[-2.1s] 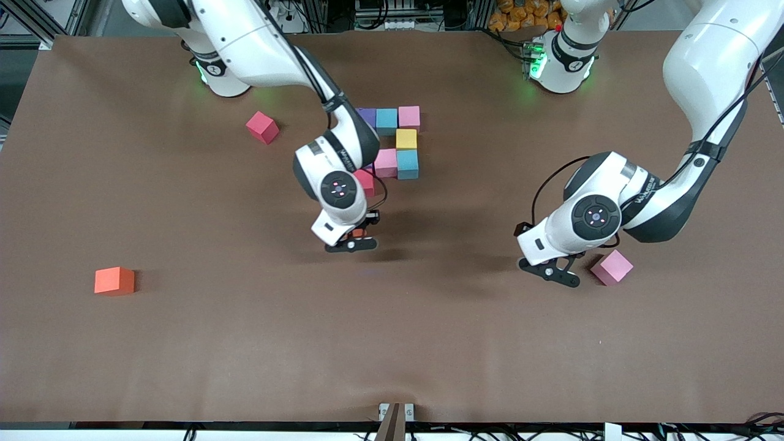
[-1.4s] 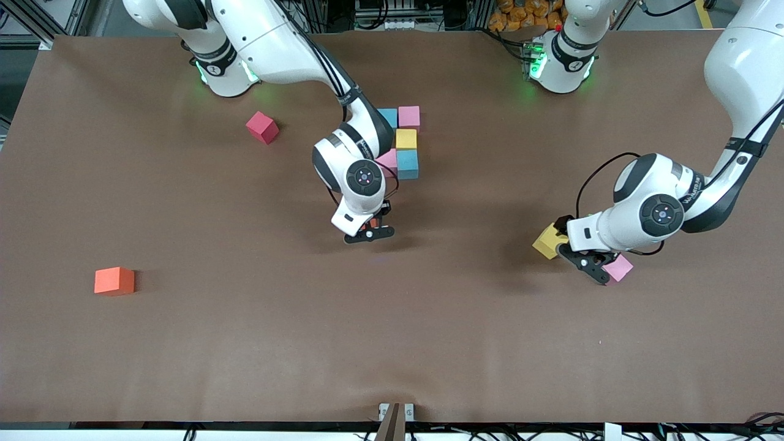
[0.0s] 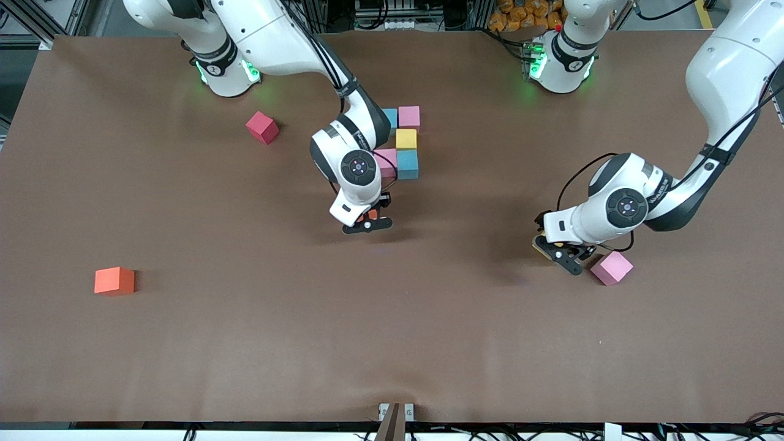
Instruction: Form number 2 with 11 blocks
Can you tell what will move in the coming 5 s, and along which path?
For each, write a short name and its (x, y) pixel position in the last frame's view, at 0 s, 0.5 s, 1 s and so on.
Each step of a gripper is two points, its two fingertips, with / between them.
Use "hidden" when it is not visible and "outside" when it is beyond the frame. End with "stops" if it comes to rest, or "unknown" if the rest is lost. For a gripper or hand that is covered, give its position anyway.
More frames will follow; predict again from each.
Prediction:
yellow cube: (551, 241) hidden hidden hidden hidden (496, 234) (478, 228) (456, 219) (432, 210) (415, 202) (408, 200)
robot's left gripper: (542, 230)/(568, 251) (538, 231)/(564, 252) (535, 233)/(557, 250) (533, 238)/(550, 250) (504, 234)/(519, 248) (489, 228)/(502, 243) (470, 220)/(483, 235) (455, 212)/(466, 228) (421, 202)/(429, 218) (409, 195)/(414, 212) (402, 193)/(405, 210)
robot's right gripper: (356, 210)/(374, 208) (357, 209)/(374, 206) (355, 208)/(373, 205) (351, 207)/(377, 203) (350, 208)/(381, 203) (351, 207)/(382, 202) (333, 212)/(366, 208) (253, 241)/(287, 244) (180, 260)/(214, 261) (130, 265)/(164, 262) (98, 270)/(133, 261)

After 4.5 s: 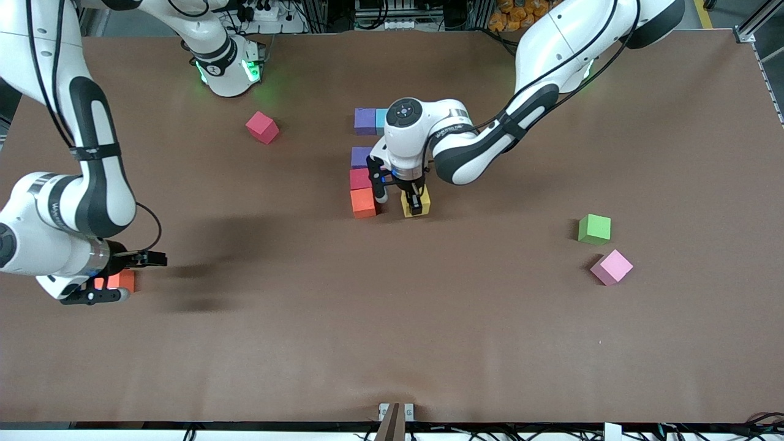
yellow cube: (415, 202) (408, 200) (401, 201) (395, 201) (392, 200) stops
orange cube: (114, 282) (114, 282) (114, 282) (114, 282) (114, 282) (114, 282) (114, 282) (116, 282) (134, 288) (151, 293) (181, 291)
robot's left gripper: (409, 196)/(414, 212) (402, 193)/(405, 210) (397, 199)/(400, 216) (389, 196)/(392, 213) (387, 194)/(389, 211) (384, 194)/(387, 210) (383, 194)/(386, 211) (383, 195)/(385, 211) (382, 190)/(386, 215) stops
robot's right gripper: (130, 265)/(165, 262) (98, 269)/(133, 261) (75, 280)/(110, 270) (78, 286)/(113, 276) (87, 285)/(121, 276) (94, 283)/(127, 274) (95, 282)/(128, 274) (105, 280)/(126, 274) (119, 283)/(139, 279) (143, 289)/(165, 287) (173, 287)/(194, 286)

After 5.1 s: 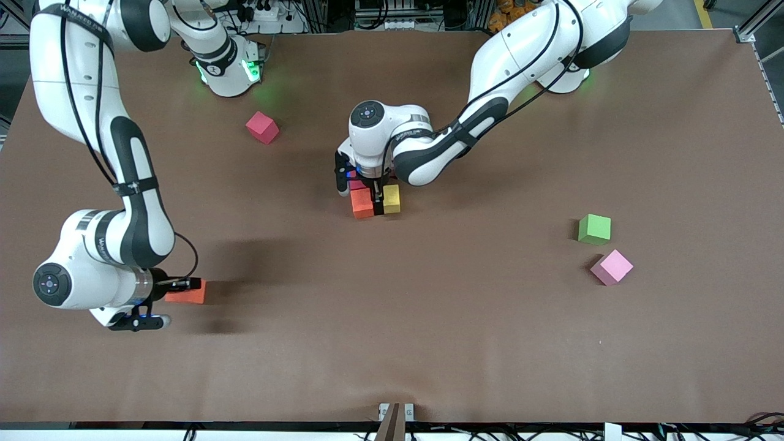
orange cube: (185, 290) (195, 274) (221, 258) (240, 251) (279, 241) (324, 231) (367, 218) (397, 213) (412, 206) (420, 201) (418, 201)
robot's left gripper: (375, 187)/(379, 213) (375, 186)/(378, 213) (376, 186)/(380, 214) (399, 188)/(407, 218) (457, 201)/(479, 229) (513, 221)/(552, 236) (563, 231)/(603, 239) (579, 231)/(616, 231) (578, 235)/(615, 233) (589, 229)/(629, 226) (608, 219)/(649, 222)
robot's right gripper: (177, 285)/(198, 284) (186, 268)/(208, 265) (214, 252)/(237, 250) (232, 243)/(255, 241) (255, 237)/(278, 237) (316, 219)/(339, 225) (367, 201)/(386, 214) (400, 198)/(412, 216) (421, 185)/(428, 204) stops

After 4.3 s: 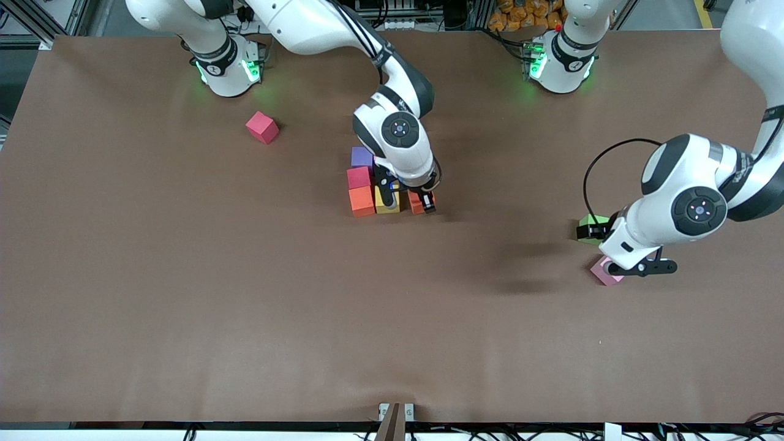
robot's left gripper: (586, 235)/(625, 232) (598, 221)/(639, 222) (614, 213)/(657, 218) (624, 188)/(673, 194) (634, 155)/(687, 163) (635, 146)/(688, 154) (632, 144)/(686, 153) stops
robot's right gripper: (424, 187)/(430, 206) (423, 189)/(429, 208) (419, 188)/(425, 205) (411, 189)/(417, 208) (409, 191)/(414, 211) (405, 188)/(412, 216) (405, 185)/(411, 214) (404, 184)/(411, 213) (404, 183)/(411, 212) (400, 182)/(408, 211) (372, 198)/(383, 230)

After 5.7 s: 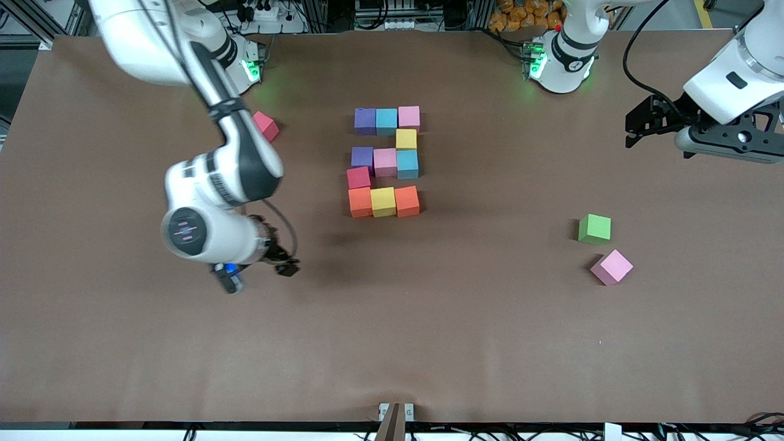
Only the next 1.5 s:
robot's right gripper: (272, 233)/(293, 261) (177, 228)/(211, 240) (102, 207)/(150, 208) (70, 174)/(123, 172)

